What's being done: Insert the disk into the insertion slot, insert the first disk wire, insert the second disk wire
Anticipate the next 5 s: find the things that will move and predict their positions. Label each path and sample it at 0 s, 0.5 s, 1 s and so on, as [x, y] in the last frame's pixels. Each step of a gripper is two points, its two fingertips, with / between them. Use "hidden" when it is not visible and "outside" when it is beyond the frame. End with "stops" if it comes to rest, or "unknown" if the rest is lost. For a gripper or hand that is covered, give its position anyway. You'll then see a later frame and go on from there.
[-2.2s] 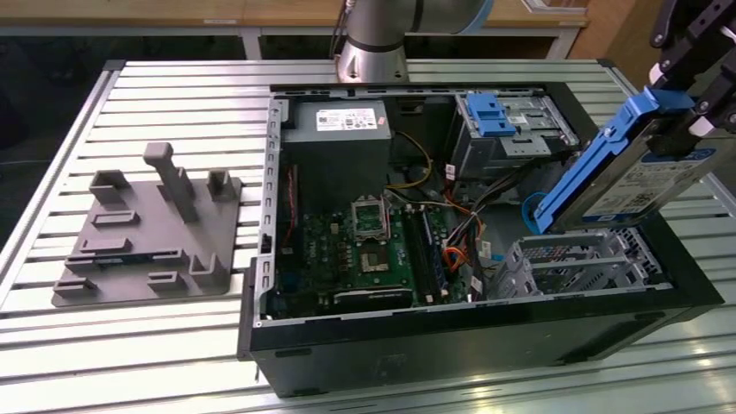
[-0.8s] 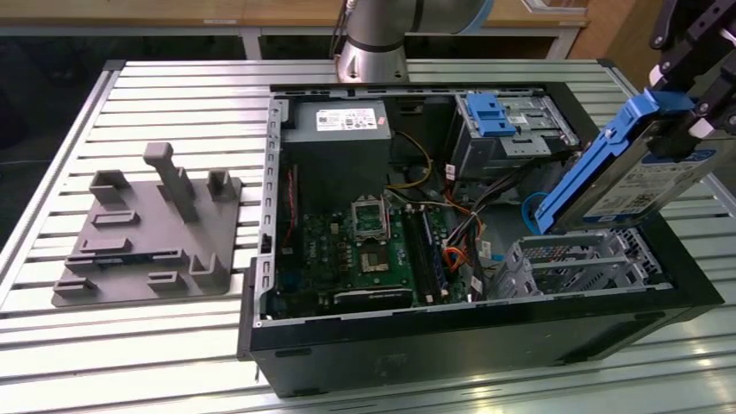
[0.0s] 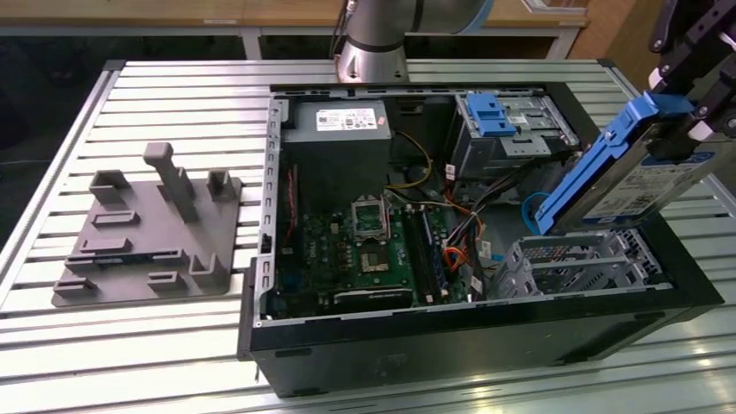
hard disk in blue caddy: [641, 167] [640, 169] [639, 172] [637, 174] [636, 176] [634, 178] [633, 180] [632, 181] stops
gripper: [638, 124]/[658, 151] [639, 126]/[658, 153] [638, 128]/[657, 155] [635, 132]/[654, 158] [633, 134]/[652, 161] [631, 137]/[650, 163] [630, 139]/[648, 165] [629, 141]/[647, 167] [628, 142]/[646, 169] stops

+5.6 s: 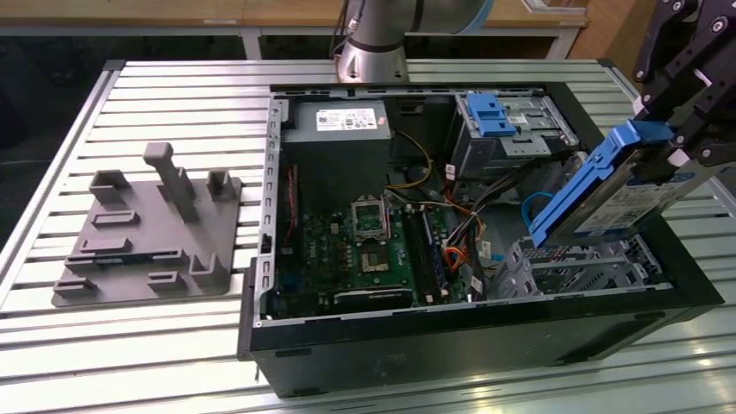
hard disk in blue caddy: [627, 187] [625, 189] [624, 190] [623, 192] [622, 193] [621, 194] [620, 195] [619, 197] stops
gripper: [624, 148]/[642, 174] [623, 149]/[640, 175] [622, 151]/[639, 177] [620, 152]/[638, 179] [619, 154]/[636, 180] [618, 155]/[635, 181] [617, 157]/[634, 183] [616, 158]/[633, 184] stops

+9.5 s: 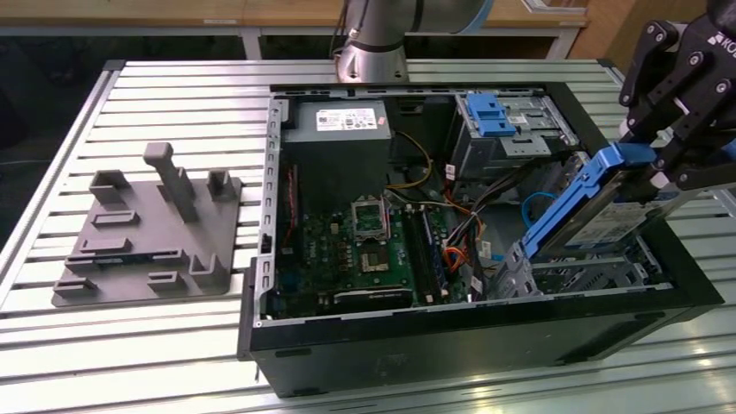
hard disk in blue caddy: [614, 206] [611, 209] [608, 212] [605, 215] [602, 218] [599, 222] [597, 226] [593, 230] [589, 234] [586, 239] [582, 243]
gripper: [611, 168]/[627, 194] [609, 171]/[624, 197] [606, 175]/[621, 201] [603, 178]/[618, 204] [600, 183]/[615, 208] [597, 187]/[611, 213] [593, 192]/[607, 218] [590, 197]/[603, 222] [585, 203]/[598, 228] [581, 209]/[594, 234] [579, 207]/[595, 238]

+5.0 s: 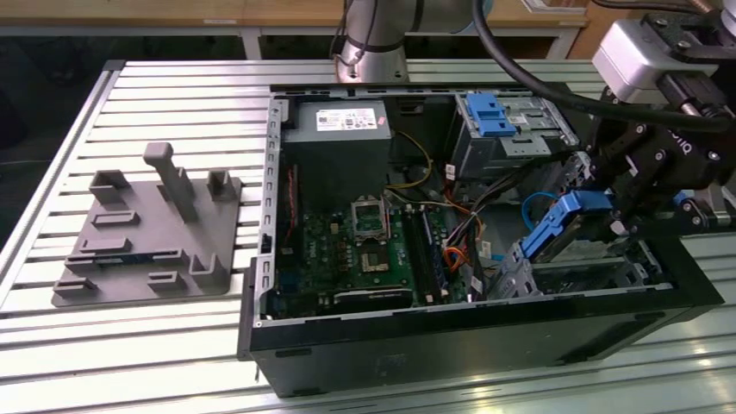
hard disk in blue caddy: [582, 243] [580, 244] [566, 259] [547, 278] stops
gripper: [579, 207]/[595, 238] [579, 206]/[595, 238] [578, 203]/[597, 241] [577, 200]/[599, 244] [577, 199]/[599, 243] [577, 199]/[599, 243] [577, 198]/[598, 242] [578, 200]/[600, 243] [581, 200]/[599, 243] [578, 194]/[595, 236] [569, 178]/[583, 217]

